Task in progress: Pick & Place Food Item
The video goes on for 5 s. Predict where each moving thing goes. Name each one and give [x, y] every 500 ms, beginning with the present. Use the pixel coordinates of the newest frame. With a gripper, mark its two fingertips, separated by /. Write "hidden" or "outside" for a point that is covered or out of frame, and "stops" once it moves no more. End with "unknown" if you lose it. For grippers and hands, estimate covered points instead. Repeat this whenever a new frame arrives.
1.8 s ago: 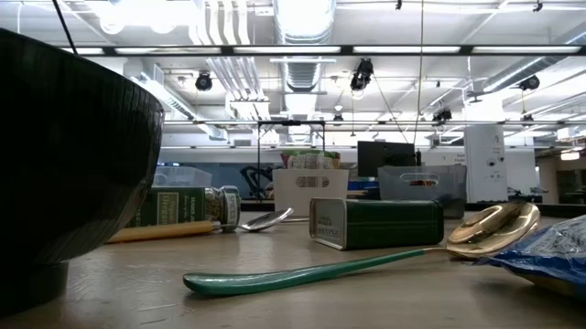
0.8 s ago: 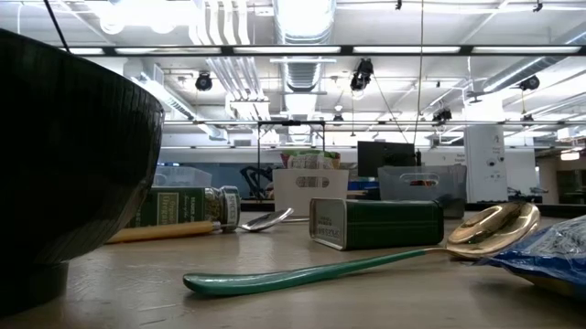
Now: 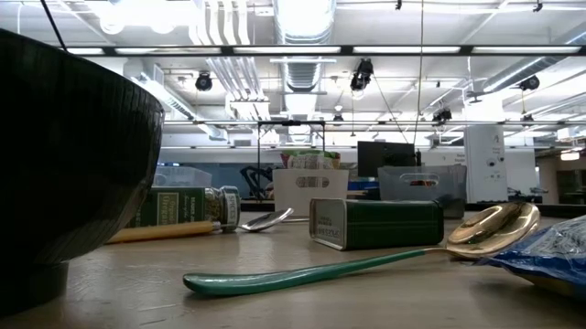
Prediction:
robot's left gripper: outside outside outside outside outside outside outside outside outside outside [269, 16]/outside
robot's right gripper: outside outside outside outside outside outside outside outside outside outside [294, 7]/[302, 14]

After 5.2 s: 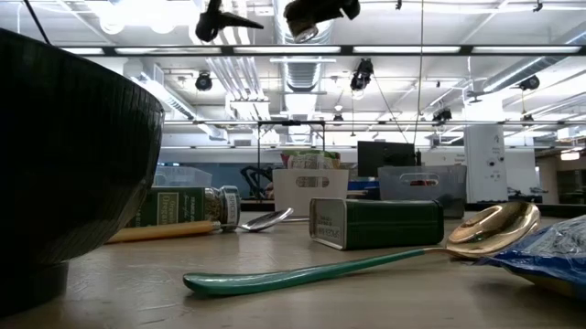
small spice jar with clear cap: [301, 24] [292, 42] [288, 42] [289, 40] [292, 38] [275, 43] hidden hidden hidden hidden hidden
robot's left gripper: [263, 28]/outside [259, 56]/[282, 16] [270, 63]/[293, 23] [283, 52]/[295, 26] [284, 49]/[293, 29] [276, 52]/[284, 34] [210, 87]/[221, 77] [169, 126]/[179, 123] [158, 165]/[167, 165] [160, 184]/[171, 185] [161, 190]/[172, 191]
robot's right gripper: [290, 20]/[297, 26] [283, 43]/[289, 45] [279, 42]/[285, 44] [279, 39]/[284, 41] [280, 40]/[285, 43] [276, 36]/[288, 42] [313, 29]/[326, 39] [349, 35]/[362, 44] [389, 56]/[404, 66] [389, 44]/[407, 63] [387, 45]/[404, 66]

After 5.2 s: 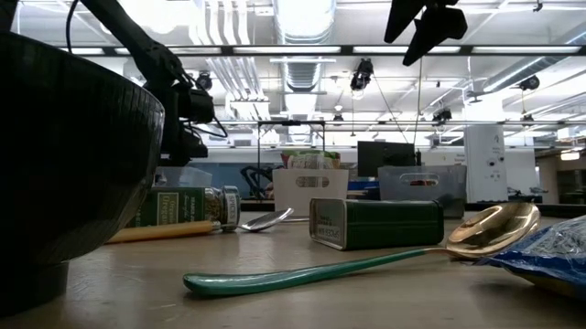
all-silver spoon: [346, 218] [346, 218] [346, 218] [346, 218] [346, 218] [346, 218] [346, 218] [346, 218] [347, 216] [356, 169] [379, 117]
robot's left gripper: [159, 189]/[171, 191] [153, 189]/[173, 191] [162, 165]/[182, 166] [216, 119]/[223, 109] [215, 95]/[229, 73] [198, 84]/[209, 52] [191, 97]/[203, 65] stops
robot's right gripper: [388, 44]/[405, 65] [388, 43]/[405, 65] [389, 42]/[406, 65] [386, 50]/[406, 71] [390, 108]/[389, 118] [361, 164]/[354, 167] [358, 217]/[347, 213] [351, 223]/[347, 220] [353, 229]/[352, 229] [354, 183]/[354, 183] [358, 99]/[358, 99]

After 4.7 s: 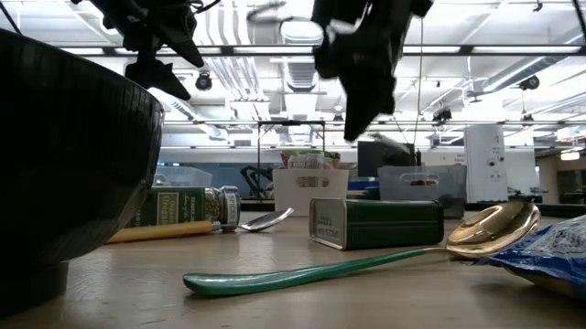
all-silver spoon: [361, 138] [391, 102] [404, 135] [418, 168] [429, 195] [430, 197] stops
robot's right gripper: [349, 141]/[349, 141] [388, 106]/[388, 107] [423, 153]/[424, 153] [430, 170]/[430, 170] [428, 191]/[428, 191] [429, 200]/[430, 200] [429, 200]/[430, 200] [419, 200]/[439, 200] [417, 153]/[441, 160] [471, 86]/[483, 110] outside

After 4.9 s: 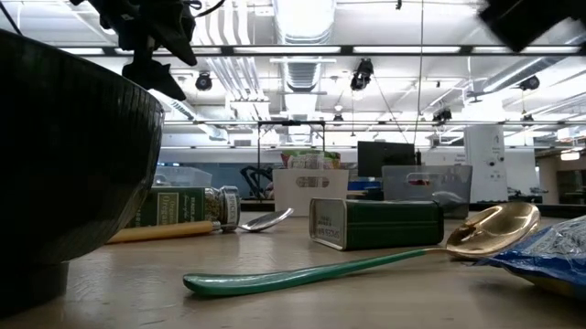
blue snack bag: [560, 257] [560, 257] [560, 257] [560, 257] [556, 257] [552, 240] [557, 197] [563, 155] [508, 105] [438, 54] [378, 36]
robot's left gripper: [184, 99]/[194, 65] [184, 97]/[191, 60] [182, 95]/[190, 57] [180, 93]/[187, 53] [178, 93]/[188, 51] [176, 91]/[186, 48] [176, 91]/[186, 47] [176, 91]/[186, 48] [176, 91]/[186, 47] [182, 88]/[190, 44] [189, 84]/[198, 39]
robot's right gripper: outside outside outside outside outside outside outside outside outside outside [382, 9]/[382, 9]

